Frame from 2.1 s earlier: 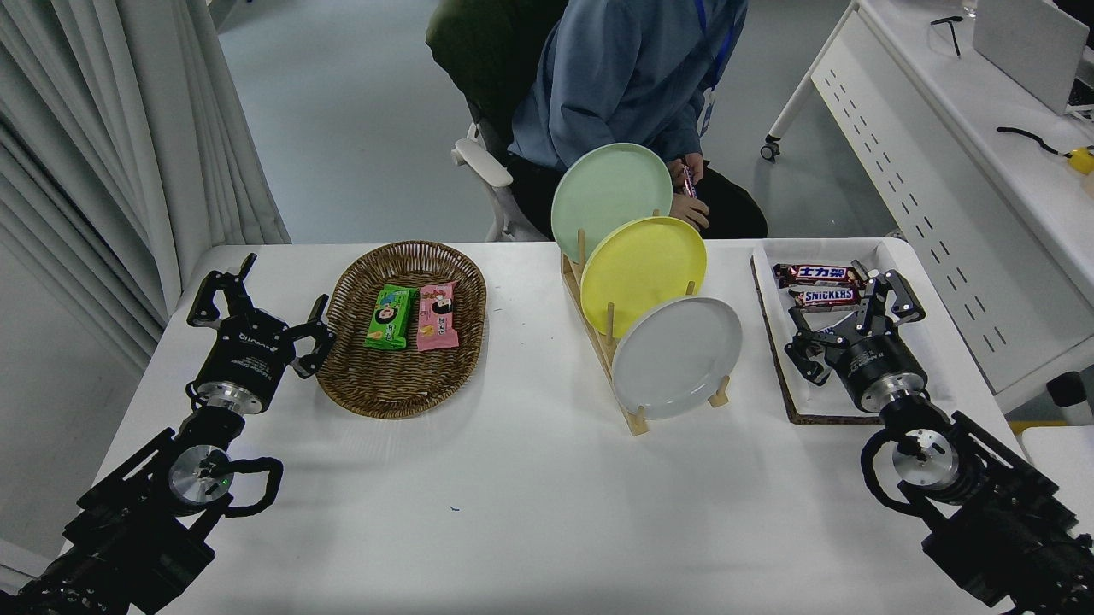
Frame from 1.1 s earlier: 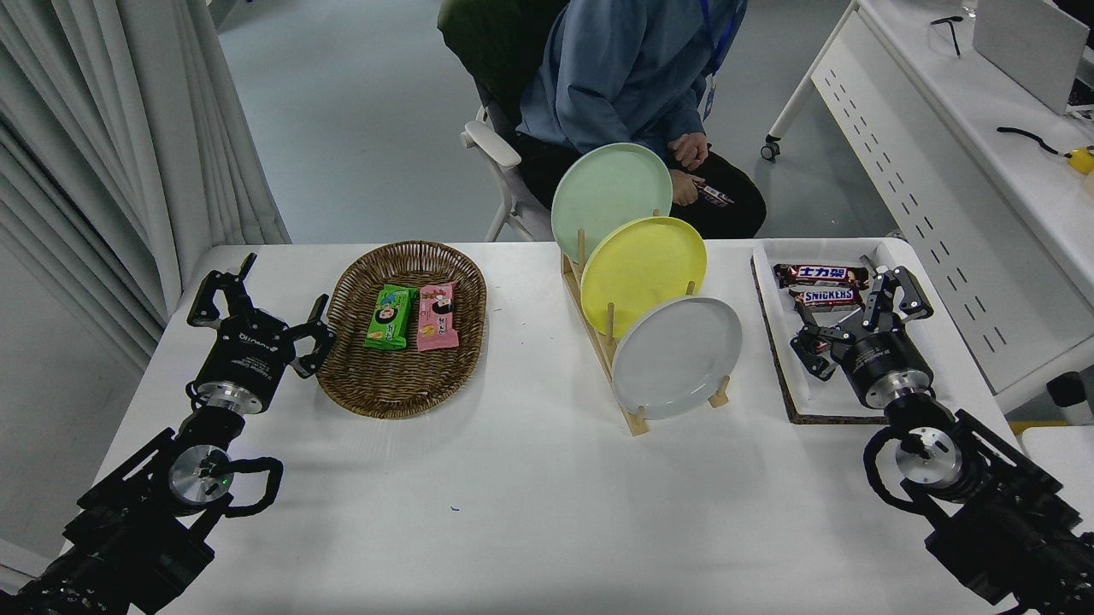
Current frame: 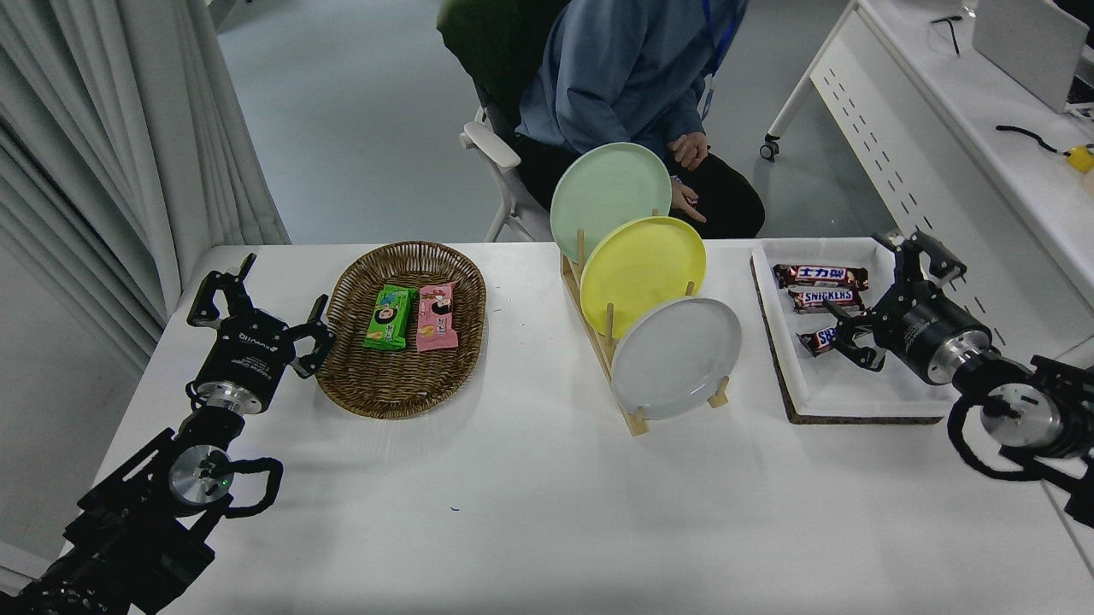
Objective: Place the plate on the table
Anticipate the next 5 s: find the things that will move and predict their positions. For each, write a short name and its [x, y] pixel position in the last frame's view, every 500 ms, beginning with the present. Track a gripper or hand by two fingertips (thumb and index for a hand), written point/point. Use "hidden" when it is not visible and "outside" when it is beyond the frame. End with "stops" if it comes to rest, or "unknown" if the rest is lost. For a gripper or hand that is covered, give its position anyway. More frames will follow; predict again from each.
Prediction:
robot's right gripper: [886, 236]/[837, 294] [867, 234]/[832, 303] [833, 238]/[807, 311] [750, 260]/[740, 333] [703, 237]/[710, 307] [697, 246]/[697, 317] [689, 260]/[688, 312] [688, 271]/[689, 314] [695, 271]/[697, 307] [699, 264]/[700, 299] [701, 261]/[702, 293]

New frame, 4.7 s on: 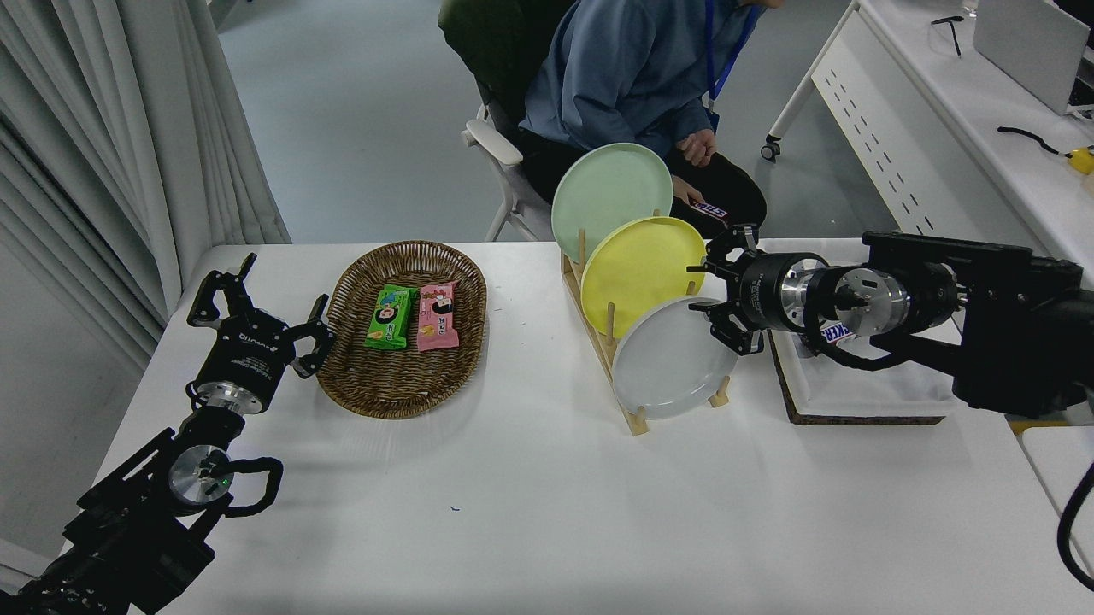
gray plate: [677, 357] [677, 357] [677, 357] [677, 357] [677, 357] [677, 357] [677, 356] [676, 347] [669, 316] [628, 316] [584, 335]
Snickers bar: [708, 208] [716, 188] [709, 191] [698, 179] [697, 174] [698, 175] [698, 173] [696, 142] [704, 73] [710, 98] [715, 102]
left hand: [699, 195]/[699, 208] [704, 178]/[703, 193] [711, 183]/[705, 197] [710, 184]/[706, 203] [707, 195]/[702, 210] [702, 200]/[699, 213] [700, 197]/[699, 210] [710, 160]/[708, 176] [713, 94]/[717, 105] [715, 119]/[717, 129] [717, 127]/[718, 137]
robot's right gripper: [700, 263]/[700, 296] [702, 262]/[702, 292] [701, 272]/[702, 291] [701, 275]/[701, 293] [696, 277]/[696, 292] [694, 279]/[695, 288] [694, 289]/[694, 291] [690, 275]/[690, 275] [686, 234]/[686, 234] [659, 209]/[659, 209] [624, 257]/[624, 257]

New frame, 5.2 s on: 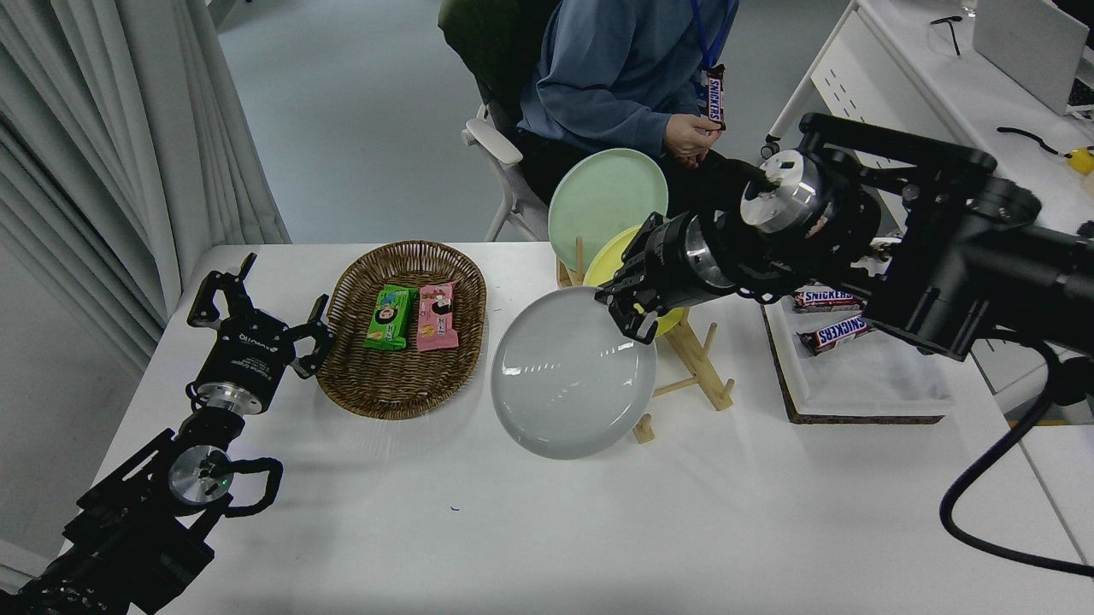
gray plate: [574, 372] [524, 442] [516, 466] [519, 471] [524, 472] [527, 488] [530, 501] stops
Snickers bar: [713, 97] [714, 116] [706, 153] [703, 166] [699, 164] [696, 150] [700, 118] [701, 116] [694, 110] [694, 126] [699, 165]
left hand: [716, 123]/[718, 133] [716, 138]/[716, 150] [710, 158]/[706, 170] [710, 166]/[708, 181] [705, 178]/[696, 196] [706, 163]/[699, 180] [708, 148]/[701, 159] [707, 143]/[704, 153] [706, 139]/[704, 150] [710, 129]/[708, 142] [717, 136]/[710, 149]
right hand: [680, 154]/[692, 166] [682, 157]/[696, 167] [690, 142]/[709, 154] [690, 140]/[707, 152] [686, 141]/[702, 149] [683, 138]/[701, 143] [687, 138]/[706, 147] outside outside [684, 155]/[697, 164] outside
robot's right gripper: [612, 291]/[612, 291] [563, 363]/[563, 363] [568, 405]/[568, 405] [579, 426]/[579, 426] [588, 435]/[588, 435] [590, 451]/[590, 451] [593, 466]/[593, 466] [595, 469]/[593, 470] [620, 452]/[575, 486] [590, 452]/[549, 494] [547, 378]/[532, 447]

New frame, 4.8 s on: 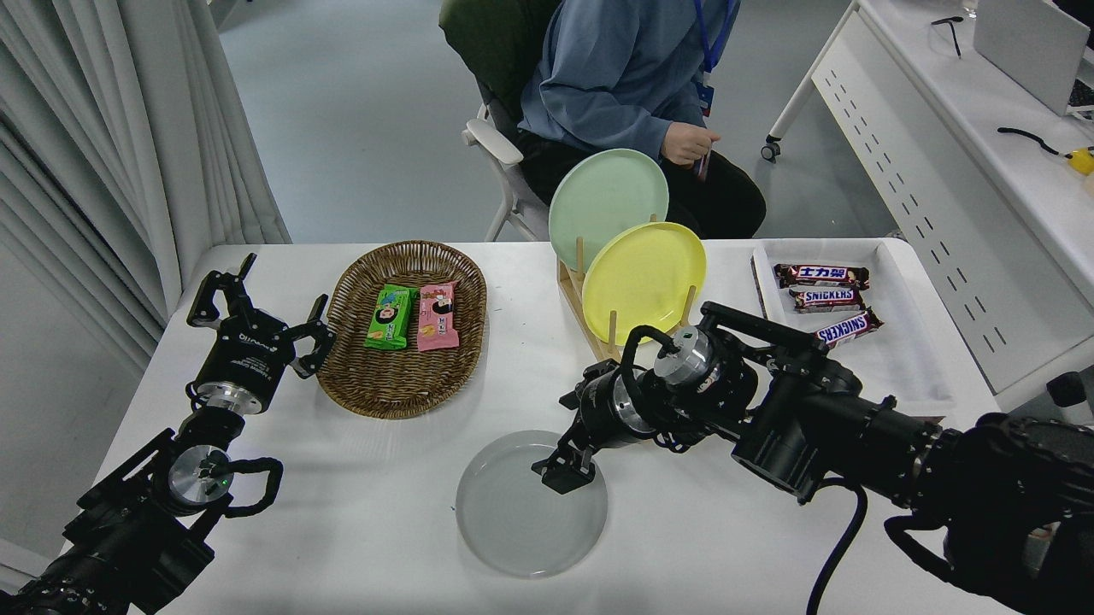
Snickers bar: [704, 162] [689, 169] [714, 114] hidden [720, 169] [716, 177] [714, 170] [709, 161] [714, 132] [711, 88] [718, 84]
left hand: [716, 135]/[709, 149] [720, 137]/[711, 149] [738, 87]/[728, 100] [733, 116]/[721, 127] [722, 140]/[720, 165] [716, 162]/[727, 185] [718, 162]/[724, 180] [717, 153]/[714, 174] [725, 125]/[721, 138] [728, 104]/[723, 116] [733, 109]/[726, 121]
right hand: outside outside [682, 152]/[696, 166] [679, 148]/[693, 156] [692, 138]/[706, 144] [693, 134]/[707, 144] [689, 129]/[701, 139] [690, 129]/[703, 139] [687, 154]/[701, 164] stops
robot's right gripper: [571, 408]/[544, 469] [484, 331]/[489, 409] [480, 177]/[492, 261] outside/[608, 20] outside/[755, 19] [900, 118]/[827, 170] [920, 231]/[854, 272] [898, 257]/[833, 296] [870, 259]/[807, 297] [861, 252]/[797, 290] [853, 253]/[791, 292]

